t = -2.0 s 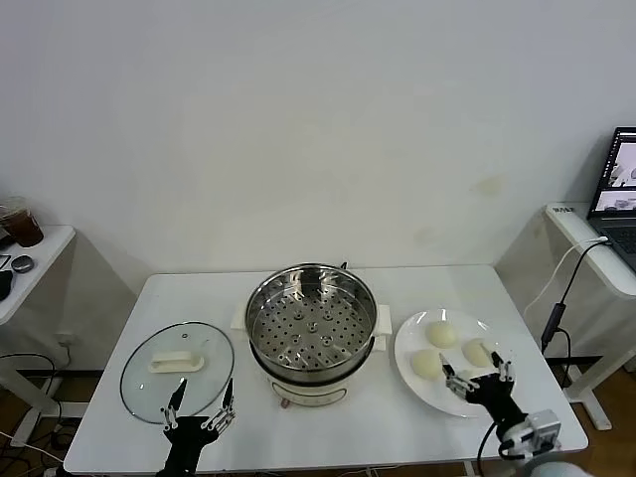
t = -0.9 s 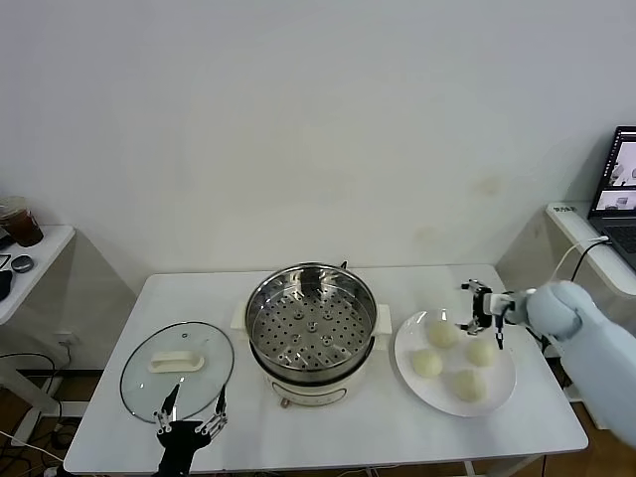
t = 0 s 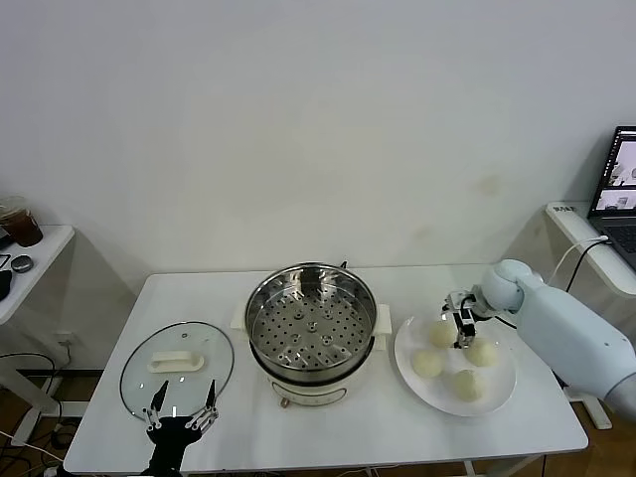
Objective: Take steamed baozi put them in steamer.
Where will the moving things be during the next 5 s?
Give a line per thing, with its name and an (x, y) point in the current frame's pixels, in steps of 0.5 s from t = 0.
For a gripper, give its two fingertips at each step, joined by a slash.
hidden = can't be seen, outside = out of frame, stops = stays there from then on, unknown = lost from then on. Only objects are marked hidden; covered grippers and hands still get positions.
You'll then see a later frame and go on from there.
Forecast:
white steamed baozi: (442, 334) (442, 334) (442, 330) (433, 294) (383, 258) (323, 280) (309, 293) stops
robot's left gripper: (167, 381)/(212, 381) (166, 380)/(211, 379) (164, 379)/(210, 378) (166, 374)/(211, 374) (157, 374)/(203, 373) (145, 374)/(192, 372) (140, 374)/(187, 372) (140, 374)/(187, 372) (140, 371)/(187, 369) (144, 364)/(191, 363) (143, 364)/(190, 364)
robot's right gripper: (441, 316)/(450, 347) (436, 321)/(443, 347) (437, 323)/(443, 341) (428, 277)/(435, 295) (356, 251)/(370, 269) (307, 283)/(327, 293) (296, 296)/(316, 302) (298, 295)/(321, 300) (294, 283)/(330, 295) (368, 268)/(391, 302) (430, 313)/(445, 350)

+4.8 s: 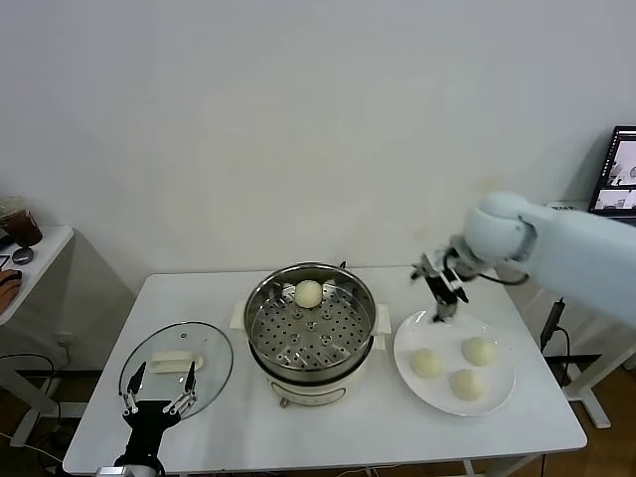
white steamed baozi: (427, 363) (427, 363) (427, 363) (427, 362) (424, 351) (423, 314) (371, 285) (316, 297) (292, 310) (277, 319) (276, 321)
robot's left gripper: (144, 363)/(191, 363) (139, 368)/(186, 367) (134, 371)/(182, 370) (132, 371)/(180, 369) (133, 370)/(180, 369) (139, 362)/(186, 361) (144, 353)/(191, 354) (132, 354)/(181, 353) stops
robot's right gripper: (418, 295)/(434, 331) (438, 329)/(452, 364) (425, 340)/(438, 373) (417, 346)/(427, 373) (421, 351)/(427, 365) (422, 308)/(428, 324) (364, 272)/(369, 291) (308, 292)/(311, 310) (284, 307)/(285, 324) (275, 310)/(276, 332) (285, 287)/(290, 322)

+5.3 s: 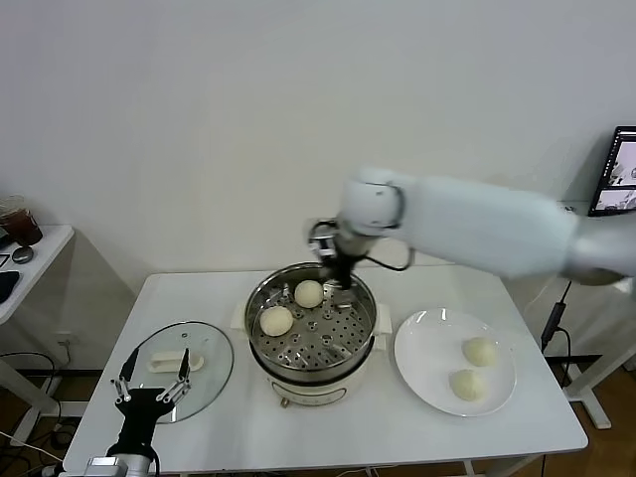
white steamed baozi: (468, 385) (468, 385) (468, 385) (468, 385) (467, 384) (465, 381) (449, 326) (408, 293) (336, 313) (316, 329) (310, 344)
robot's left gripper: (136, 350)/(185, 350) (139, 353)/(187, 353) (137, 357)/(185, 357) (135, 359)/(183, 358) (135, 359)/(183, 359) (134, 359)/(182, 359) (133, 355)/(182, 354) (127, 352)/(177, 351) (120, 354)/(171, 352) stops
robot's right gripper: (330, 279)/(340, 315) (433, 313)/(449, 351) (470, 360)/(486, 398) (469, 361)/(484, 398) (458, 363)/(470, 398) (459, 372)/(466, 392) (459, 338)/(467, 357) (396, 258)/(407, 277) (317, 302)/(336, 314) (299, 338)/(322, 344) (293, 345)/(324, 350)

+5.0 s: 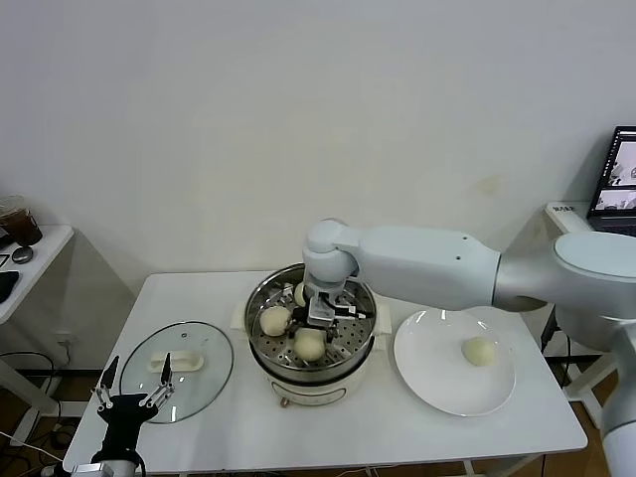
white steamed baozi: (480, 351) (480, 351) (480, 351) (480, 351) (480, 351) (481, 347) (480, 337) (426, 292) (362, 285) (341, 299) (342, 310)
robot's left gripper: (116, 356)/(166, 354) (116, 354)/(166, 352) (125, 350)/(175, 349) (131, 353)/(180, 352) (128, 357)/(177, 356) (126, 358)/(175, 357) (126, 357)/(175, 356) (132, 352)/(180, 351) (128, 352)/(177, 350) (124, 353)/(172, 351) (122, 353)/(171, 351)
robot's right gripper: (293, 345)/(324, 350) (302, 310)/(341, 323) (400, 281)/(425, 312) (473, 313)/(487, 348) (481, 328)/(492, 362) (473, 336)/(481, 363) (478, 336)/(482, 352) (434, 278)/(439, 296) (354, 275)/(358, 295) (341, 295)/(344, 313) (339, 303)/(341, 321)

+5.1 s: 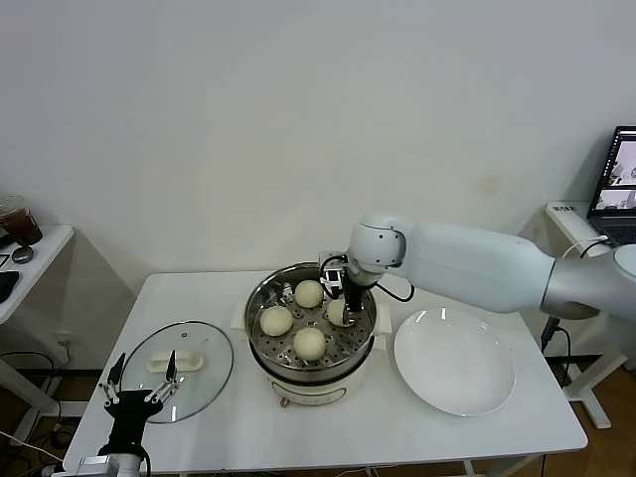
glass lid with cream handle: (177, 372) (177, 372) (177, 372) (177, 372) (177, 372) (177, 372) (177, 372) (177, 372) (170, 366) (154, 350) (165, 328)
robot's left gripper: (123, 353)/(171, 351) (122, 353)/(171, 351) (126, 351)/(174, 349) (131, 349)/(180, 347) (132, 343)/(176, 356) (173, 351)/(185, 375) (170, 342)/(176, 366) (173, 331)/(176, 350) (171, 339)/(173, 344) (158, 329)/(159, 332) (134, 290)/(137, 293)
robot's right gripper: (339, 302)/(342, 323) (336, 283)/(338, 319) (329, 256)/(317, 294) (392, 247)/(359, 276) (513, 318)/(467, 326) (556, 359)/(507, 357) (553, 371)/(504, 369) (540, 378)/(493, 376) (531, 381)/(484, 380) (519, 380)/(474, 381) (500, 376)/(456, 382)

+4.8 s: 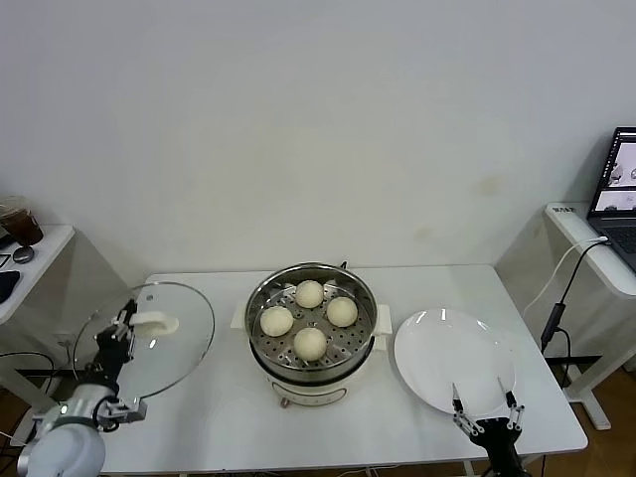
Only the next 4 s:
glass lid with cream handle: (144, 341) (196, 309) (275, 305) (304, 313) (310, 316) stops
robot's left gripper: (137, 310)/(139, 313) (168, 270)/(170, 274) (252, 260)/(253, 264) (294, 268)/(294, 272) (304, 273)/(304, 277) (302, 276)/(302, 280) (306, 278)/(307, 286) (284, 282)/(300, 308) (216, 347)/(262, 366)
robot's right gripper: (508, 379)/(463, 383) (493, 375)/(449, 380) (483, 374)/(441, 380) (481, 376)/(439, 382) (479, 379)/(437, 386) (476, 379)/(435, 387) (474, 380)/(433, 388) (472, 380)/(431, 388) (468, 385)/(428, 394)

